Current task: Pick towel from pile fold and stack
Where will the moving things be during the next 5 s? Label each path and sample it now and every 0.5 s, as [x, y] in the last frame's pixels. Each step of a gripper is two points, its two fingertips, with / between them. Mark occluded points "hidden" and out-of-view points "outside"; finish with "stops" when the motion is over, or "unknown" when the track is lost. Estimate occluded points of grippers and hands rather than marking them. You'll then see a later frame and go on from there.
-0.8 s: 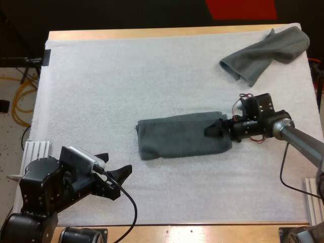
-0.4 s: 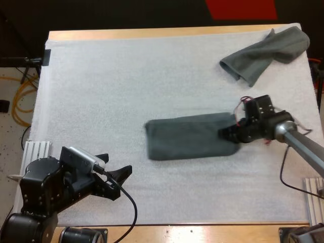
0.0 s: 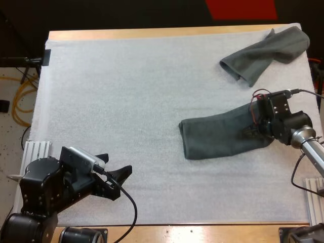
dark gray folded towel: [225, 133] [211, 136] [206, 136] [206, 136] [206, 136] [206, 136] [206, 136] [205, 137] [200, 140] [154, 141] [99, 140]
robot's left gripper: [109, 159]/[129, 167] [109, 159]/[129, 167] [109, 159]/[129, 167] [109, 158]/[129, 167] [132, 133]/[151, 137] [174, 130]/[192, 126] [187, 136]/[203, 127] [199, 140]/[215, 133] [209, 140]/[209, 140] [143, 134]/[143, 134] [84, 132]/[85, 132]
robot's right gripper: [264, 124]/[265, 123] [212, 133]/[212, 132] [200, 130]/[204, 129] [182, 133]/[197, 126] [209, 124]/[229, 110] [235, 142]/[259, 127] [239, 144]/[263, 129] stops

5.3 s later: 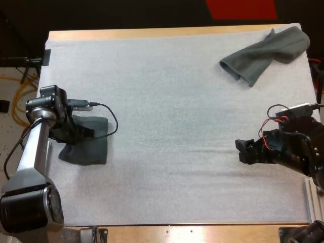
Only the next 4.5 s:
robot's left gripper: [74, 133]/[75, 133] [63, 129]/[79, 128] [72, 107]/[91, 106] [74, 115]/[95, 118] [34, 143]/[60, 145] [16, 207]/[46, 207] [27, 226]/[53, 225] [51, 182]/[73, 181] [62, 173]/[82, 172] [62, 172]/[82, 171]
robot's right gripper: [239, 144]/[263, 129] [239, 144]/[263, 129] [246, 131]/[272, 117] [289, 120]/[321, 111] [311, 147]/outside outside outside [301, 173]/outside [294, 174]/outside [294, 174]/outside

